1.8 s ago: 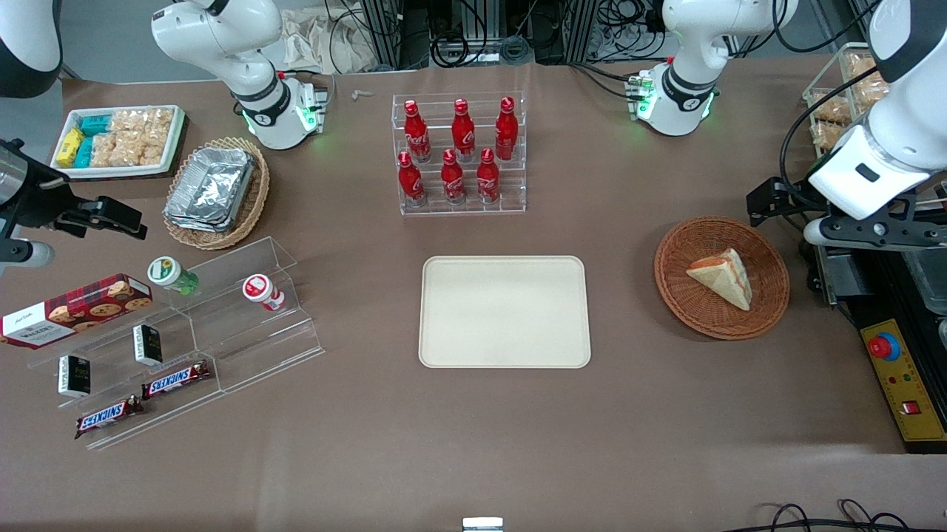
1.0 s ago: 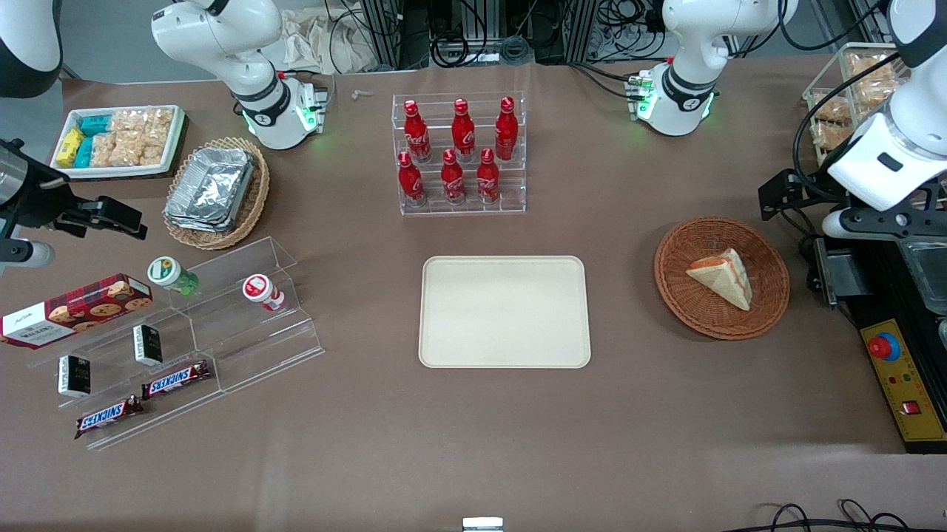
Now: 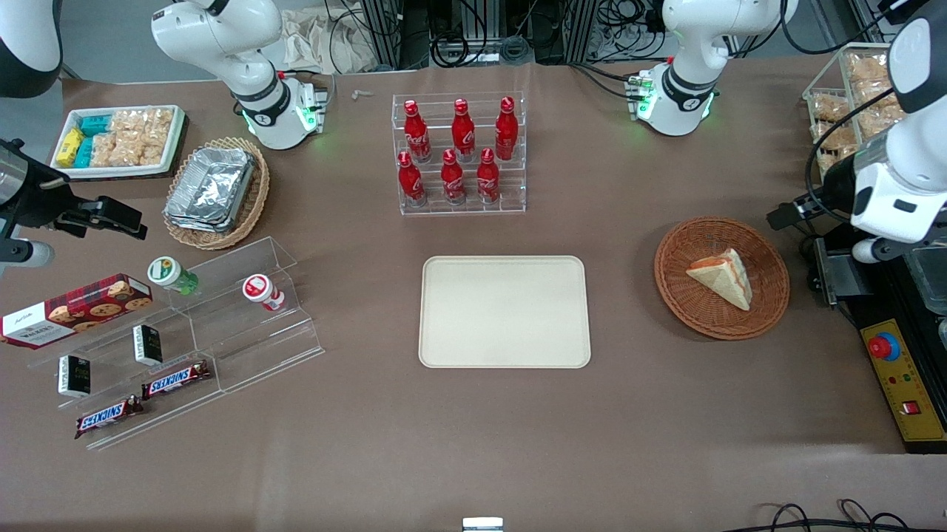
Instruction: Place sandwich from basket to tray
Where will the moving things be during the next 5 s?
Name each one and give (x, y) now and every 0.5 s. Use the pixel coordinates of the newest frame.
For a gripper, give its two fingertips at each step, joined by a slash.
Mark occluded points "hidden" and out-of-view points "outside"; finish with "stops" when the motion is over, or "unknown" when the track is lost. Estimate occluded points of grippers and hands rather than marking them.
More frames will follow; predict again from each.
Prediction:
triangular sandwich: (722, 276) (722, 276) (722, 276) (722, 276) (722, 276) (722, 276) (722, 276) (722, 276) (742, 270) (757, 265) (734, 262)
gripper: (773, 225)/(822, 202) (771, 233)/(809, 207) (746, 254)/(776, 225) (748, 268)/(775, 238) (734, 276)/(761, 247) (724, 279)/(750, 251) (716, 281)/(742, 254) (716, 275)/(727, 264) (728, 272)/(738, 264) (761, 246)/(771, 243) (731, 246)/(742, 246)

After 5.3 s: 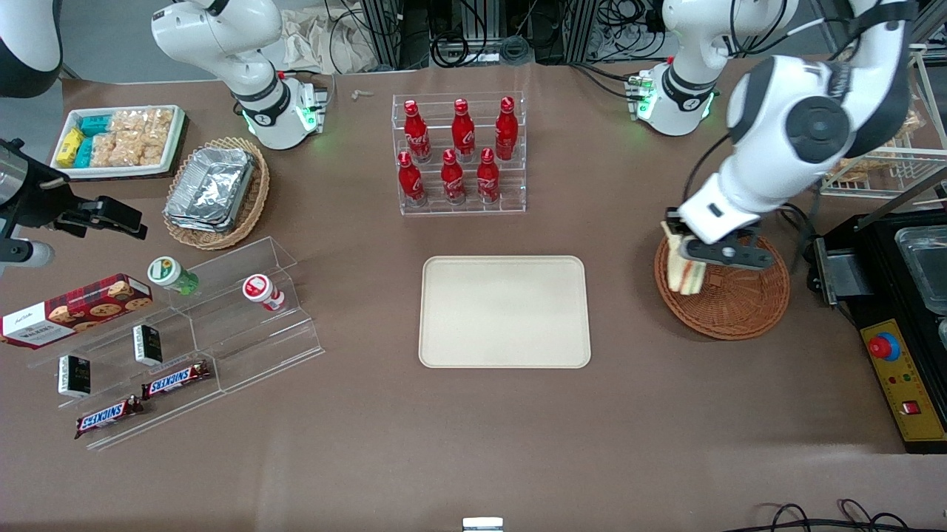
triangular sandwich: (684, 262) (623, 273) (577, 282) hidden hidden hidden (565, 306) stops
gripper: (684, 239)/(695, 241) (606, 248)/(616, 249) (578, 271)/(587, 273) (568, 284)/(577, 286) (560, 289)/(575, 292) (547, 297)/(586, 303) (564, 297)/(611, 302) (635, 273)/(689, 279) (757, 244)/(816, 246) (752, 227)/(812, 231) (751, 219)/(811, 222)

